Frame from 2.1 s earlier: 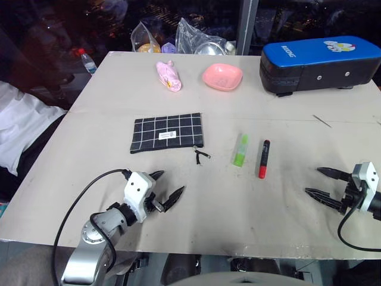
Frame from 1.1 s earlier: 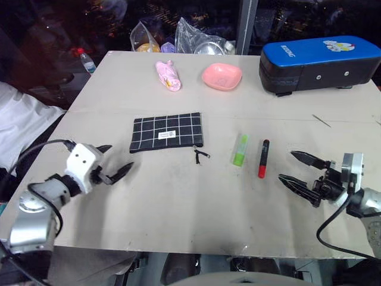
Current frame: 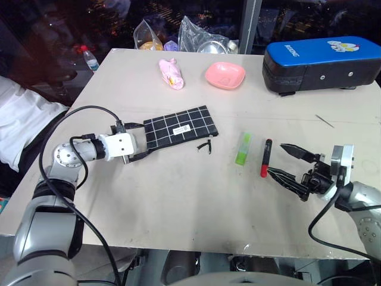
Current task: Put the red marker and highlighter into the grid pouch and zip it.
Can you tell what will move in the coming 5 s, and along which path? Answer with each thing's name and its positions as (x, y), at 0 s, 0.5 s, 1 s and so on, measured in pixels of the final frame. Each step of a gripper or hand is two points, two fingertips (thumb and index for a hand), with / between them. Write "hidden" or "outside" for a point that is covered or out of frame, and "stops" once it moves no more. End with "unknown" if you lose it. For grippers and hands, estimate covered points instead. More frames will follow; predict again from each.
black grid pouch: (180, 128) (191, 122) (206, 118) (229, 118) (233, 120) (237, 124) (236, 123) (235, 124) (236, 124) stops
left gripper: (145, 125)/(151, 151) (165, 129)/(171, 145) (184, 129)/(184, 131) (200, 115)/(200, 118) (204, 125)/(205, 128) (209, 132)/(210, 135) (206, 134)/(211, 142) (207, 127)/(218, 143) (213, 123)/(223, 136) (218, 126)/(223, 134) (223, 129)/(224, 132)
right gripper: (280, 145)/(267, 169) (280, 144)/(267, 168) (280, 138)/(265, 162) (278, 130)/(259, 150) (277, 126)/(256, 137) (274, 119)/(257, 123) (264, 119)/(262, 121) (263, 120)/(261, 121) (261, 122)/(259, 123) (257, 124)/(255, 126) (253, 126)/(251, 128)

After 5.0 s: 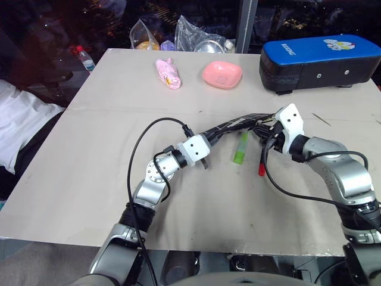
black grid pouch: (239, 124) (239, 123) (241, 125) (241, 125) (241, 125) (235, 122) (226, 117) (216, 111) (221, 111) (232, 114) (240, 115)
red and black marker: (264, 158) (264, 158) (264, 158) (264, 158) (264, 158) (264, 158) (264, 158) (264, 158) (267, 144) (273, 122) (259, 117)
left gripper: (223, 129)/(224, 132) (224, 130)/(226, 133) (225, 132)/(226, 135) (226, 133)/(227, 135) (227, 133)/(228, 136) (223, 131)/(224, 133) (213, 124)/(214, 127) (200, 119)/(201, 122) (202, 118)/(204, 121) (209, 119)/(210, 121) (219, 121)/(220, 124)
right gripper: (253, 126)/(251, 128) (239, 129)/(238, 130) (224, 139)/(223, 142) (239, 134)/(237, 136) (258, 125)/(255, 127) (248, 116)/(243, 126) (253, 89)/(242, 120) (270, 147)/(251, 154) (275, 147)/(261, 151) (281, 123)/(275, 130) (267, 113)/(266, 122)

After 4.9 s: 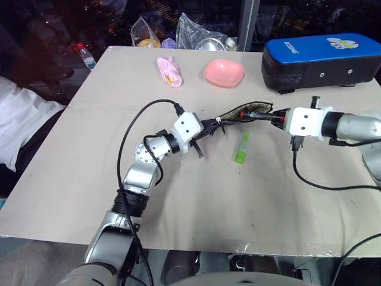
black grid pouch: (239, 115) (247, 116) (241, 111) (231, 105) (225, 106) (225, 107) (232, 110) (242, 113) (246, 118) (252, 121) (255, 126)
red and black marker: (264, 116) (239, 121) (228, 120) (215, 115) hidden hidden (215, 118) (222, 121) hidden hidden hidden
green highlighter: (241, 149) (241, 149) (241, 149) (240, 148) (238, 145) (245, 141) (272, 129) (267, 117) (250, 122) (244, 126) hidden
left gripper: (217, 121)/(218, 123) (227, 123)/(228, 126) (226, 120)/(227, 123) (211, 112)/(212, 114) (203, 110)/(204, 113) (204, 112)/(205, 115) (213, 117)/(214, 120) (222, 119)/(223, 122) (231, 125)/(232, 127) (233, 128)/(234, 130) (238, 134)/(239, 136)
right gripper: (272, 113)/(271, 122) (247, 114)/(246, 122) (251, 80)/(245, 117) (261, 121)/(241, 138) (247, 150)/(228, 154) (249, 146)/(241, 149) (278, 132)/(271, 138) (273, 112)/(271, 123) (252, 111)/(246, 125) (271, 96)/(260, 124) (257, 133)/(240, 150)

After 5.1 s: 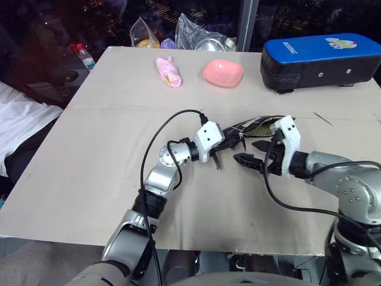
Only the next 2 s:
right gripper: (252, 144)/(233, 156) (246, 143)/(235, 149) (242, 143)/(240, 145) (270, 137)/(269, 139) (289, 132)/(288, 134)
human hand: outside outside (21, 82)/(21, 99) (29, 81)/(28, 99) (32, 80)/(29, 99)

